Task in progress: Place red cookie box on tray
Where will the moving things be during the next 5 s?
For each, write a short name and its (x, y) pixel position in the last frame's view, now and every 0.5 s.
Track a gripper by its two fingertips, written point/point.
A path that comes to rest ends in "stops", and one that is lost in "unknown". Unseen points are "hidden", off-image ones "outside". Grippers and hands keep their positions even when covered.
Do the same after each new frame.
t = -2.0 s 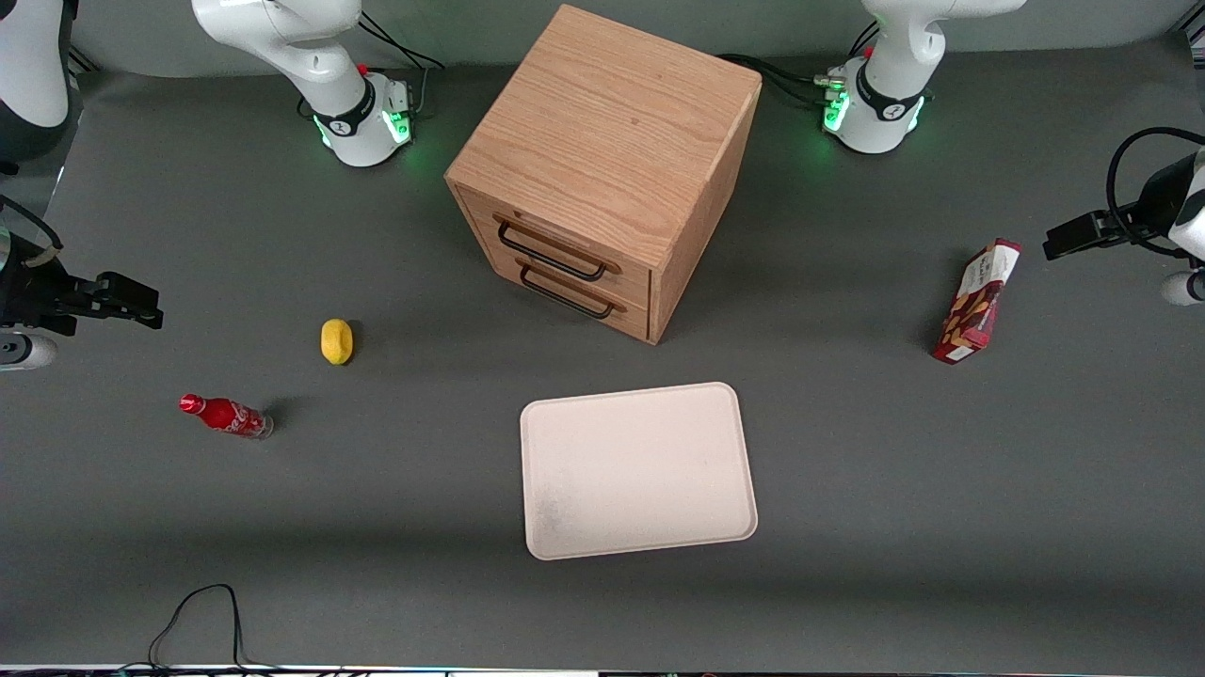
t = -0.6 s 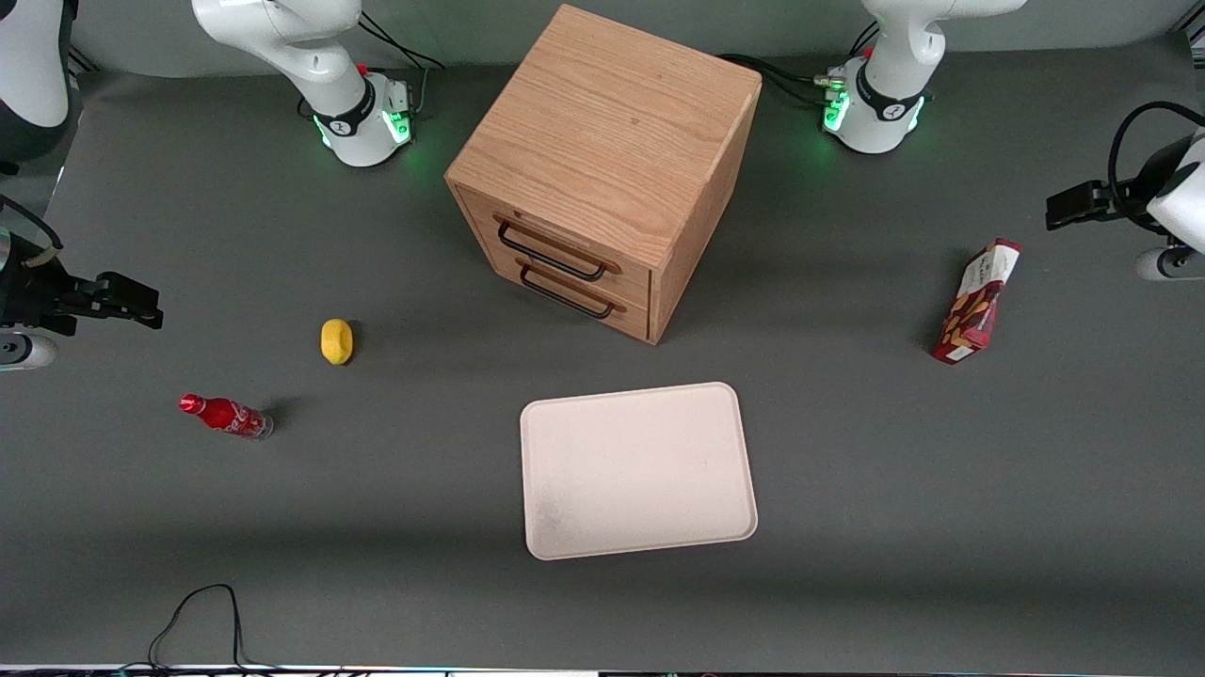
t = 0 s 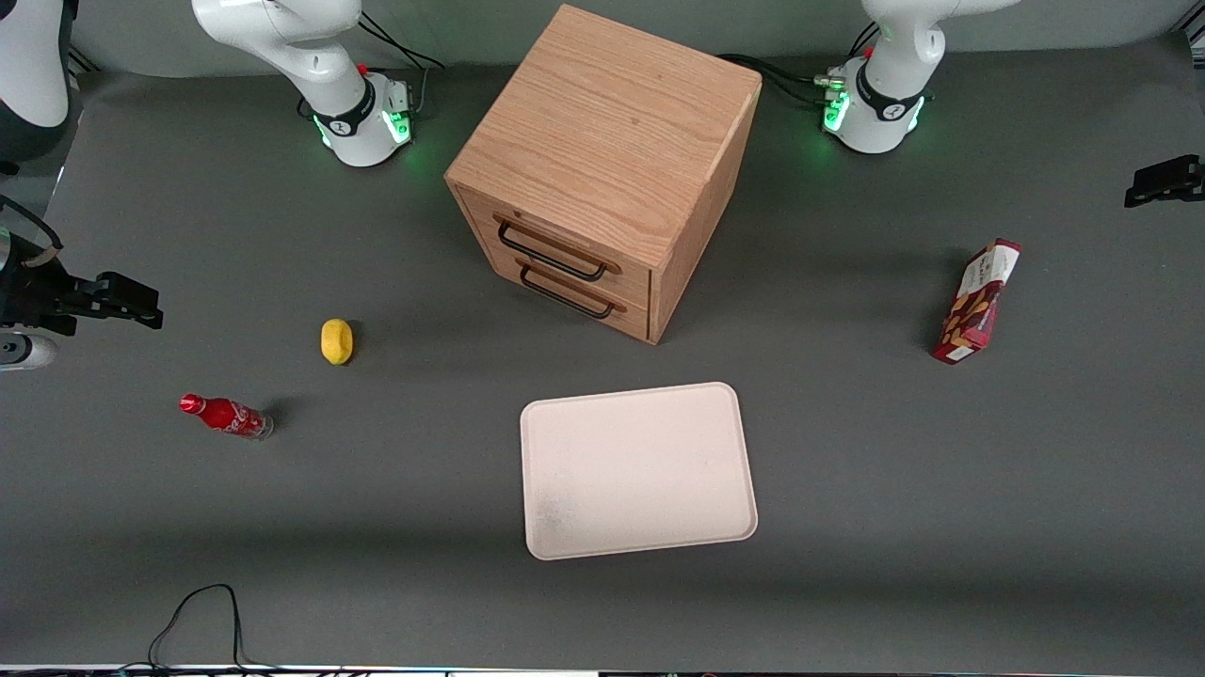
red cookie box: (977, 301) (977, 301) (977, 301) (977, 301) (977, 301) (978, 301) (981, 303) (988, 304) (1041, 283) (1141, 234) (1140, 243)
gripper: (1128, 200)/outside (1102, 218)/(1182, 227) (1022, 270)/(1086, 279) (978, 290)/(1034, 299) (955, 296)/(1007, 306) (960, 296)/(1012, 307) (974, 301)/(997, 306) (985, 304)/(987, 305) (1040, 286)/(1042, 287) (1141, 235)/(1144, 236) (1145, 249)/(1148, 249)

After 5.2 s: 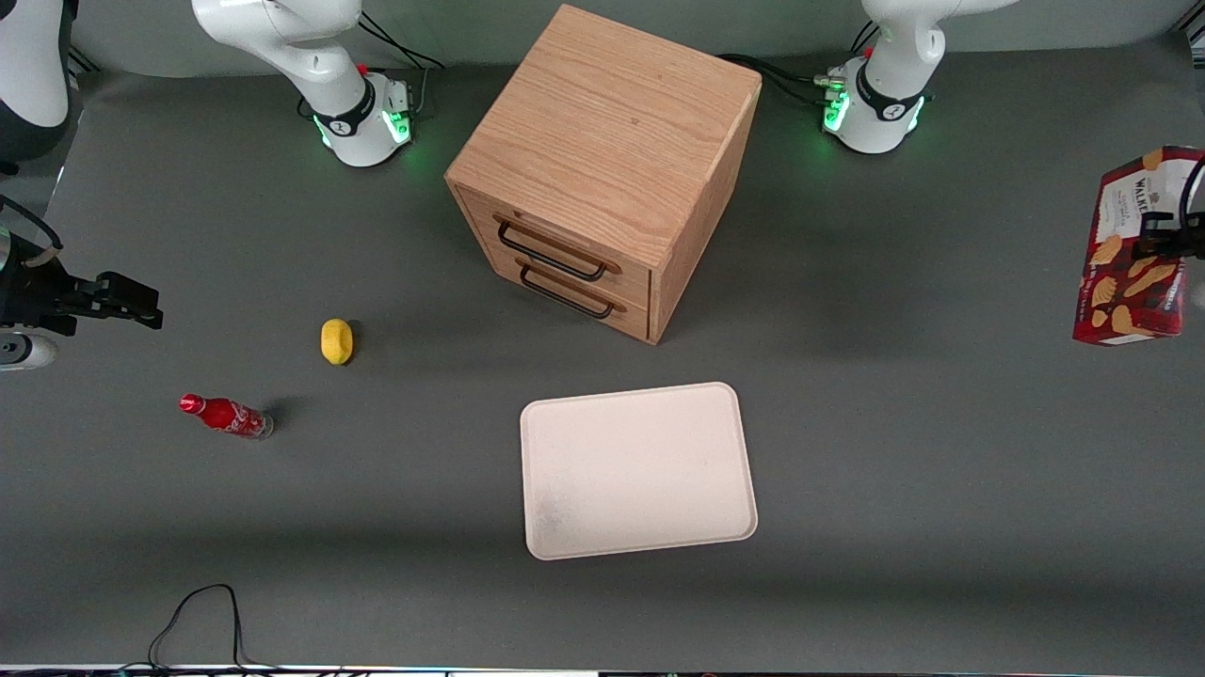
red cookie box: (1139, 246) (997, 298) (821, 369) (740, 419) (724, 433) stops
gripper: (1137, 251)/(1140, 252) (1009, 296)/(1012, 296) (808, 373)/(810, 372) (744, 427)/(746, 427) (721, 432)/(723, 431) (719, 440)/(721, 440) (707, 445)/(733, 438) (695, 448)/(747, 435) (741, 432)/(798, 418) (904, 339)/(975, 325) (1020, 266)/(1096, 253)

